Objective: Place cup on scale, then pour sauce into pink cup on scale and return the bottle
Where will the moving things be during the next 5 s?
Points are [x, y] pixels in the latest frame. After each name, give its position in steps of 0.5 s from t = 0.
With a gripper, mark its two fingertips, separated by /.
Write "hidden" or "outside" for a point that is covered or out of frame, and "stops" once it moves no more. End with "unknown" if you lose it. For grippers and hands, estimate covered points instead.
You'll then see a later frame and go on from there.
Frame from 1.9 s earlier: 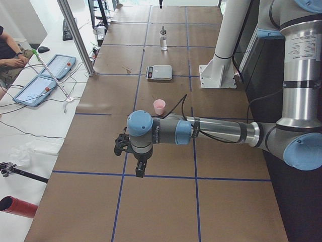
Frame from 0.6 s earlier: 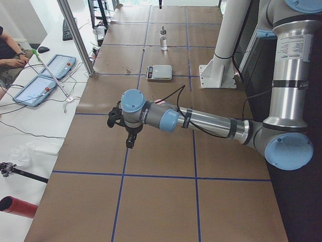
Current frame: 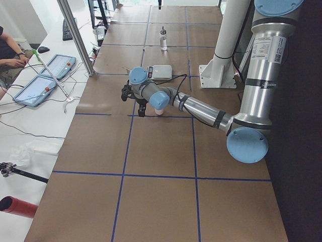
pink cup: [159, 107] [159, 107] [159, 107] [159, 107] [159, 107] [158, 101] [156, 94] [156, 86] [159, 76] [161, 66] [162, 64]
robot's left gripper: [144, 115]/[147, 102] [150, 110]/[152, 99] [153, 111]/[156, 100] [158, 113]/[160, 102] [160, 113]/[161, 104] [160, 111]/[161, 107] [157, 104]/[158, 104] [159, 75]/[159, 75] [163, 63]/[163, 63] [163, 65]/[163, 65] [163, 67]/[163, 67]
robot's right gripper: [160, 10]/[160, 7] [160, 10]/[160, 7] [161, 10]/[160, 8] [161, 10]/[160, 8] [161, 10]/[160, 8] [161, 10]/[160, 8] [161, 10]/[161, 8] [161, 10]/[160, 9] [162, 12]/[160, 11] [164, 14]/[161, 13] [165, 15]/[163, 15]

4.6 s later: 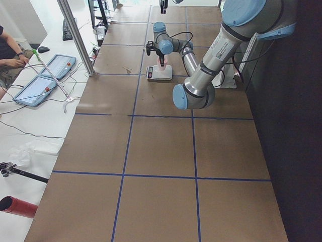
robot's left gripper: [163, 66]/[163, 66] [163, 68]/[163, 67] [163, 68]/[163, 68] [163, 67]/[163, 62] [162, 62]/[162, 55] [156, 63]/[156, 56] [141, 72]/[143, 65] [135, 78]/[138, 71] stops
robot's right gripper: [165, 14]/[162, 14] [166, 15]/[163, 15] [167, 17]/[165, 17] [168, 20]/[166, 21] [173, 25]/[170, 25] [176, 35]/[173, 34] [177, 41]/[174, 37] [174, 40]/[172, 35] [171, 38]/[170, 34] [170, 40]/[169, 36] [169, 41]/[168, 36]

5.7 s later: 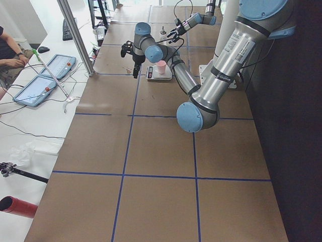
clear sauce bottle: [164, 39] [164, 39] [164, 39] [163, 39] [163, 38] [162, 37] [162, 36] [160, 36] [160, 40] [162, 45] [161, 48]
robot's left gripper: [136, 78]/[139, 69] [136, 78]/[138, 69] [136, 78]/[138, 69] [136, 78]/[138, 69] [135, 78]/[138, 69] [137, 77]/[140, 68] [137, 77]/[140, 68] [136, 79]/[139, 70] [134, 84]/[138, 75] stops
robot's right gripper: [169, 43]/[168, 37] [168, 43]/[167, 37] [165, 42]/[164, 36] [163, 43]/[162, 37] [163, 43]/[161, 38] [161, 42]/[160, 38] [159, 40]/[158, 35] [157, 42]/[156, 36] [158, 46]/[156, 38] [161, 49]/[158, 42] [161, 51]/[157, 44]

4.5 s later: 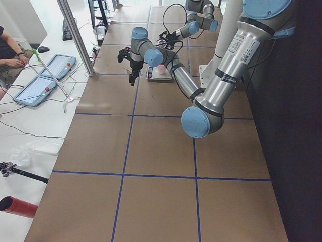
robot's right gripper: [161, 49]/[158, 42] [161, 51]/[157, 44] [159, 53]/[154, 48] [158, 51]/[153, 46] [156, 48]/[151, 44] [155, 46]/[150, 43] [155, 46]/[150, 42] [155, 45]/[150, 42] [156, 45]/[152, 40] [158, 49]/[155, 42] [159, 53]/[157, 45]

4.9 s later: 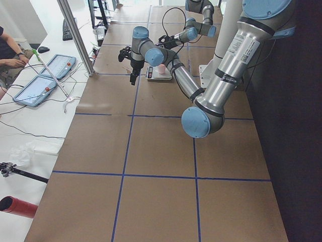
clear sauce bottle: [163, 44] [162, 41] [161, 38] stops
robot's right gripper: [159, 53]/[156, 45] [159, 47]/[158, 40] [159, 42]/[159, 37] [158, 39]/[159, 35] [157, 39]/[158, 36] [157, 40]/[158, 36] [157, 41]/[158, 37] [157, 41]/[158, 37] [158, 42]/[160, 37] [161, 41]/[162, 35] [167, 37]/[167, 32]

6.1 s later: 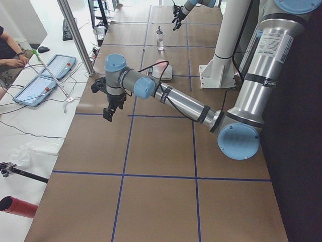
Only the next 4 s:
robot's left gripper: [110, 121]/[121, 110] [112, 135]/[122, 122] [120, 145]/[129, 131] [128, 161]/[134, 145] [133, 173]/[140, 155] [127, 170]/[135, 151] [135, 178]/[142, 159] [132, 179]/[140, 160] [132, 177]/[139, 159]
robot's right gripper: [174, 30]/[173, 23] [171, 21]/[169, 15] [168, 5]/outside outside outside [165, 0]/outside [167, 1]/outside [165, 2]/outside [164, 4]/[162, 0]

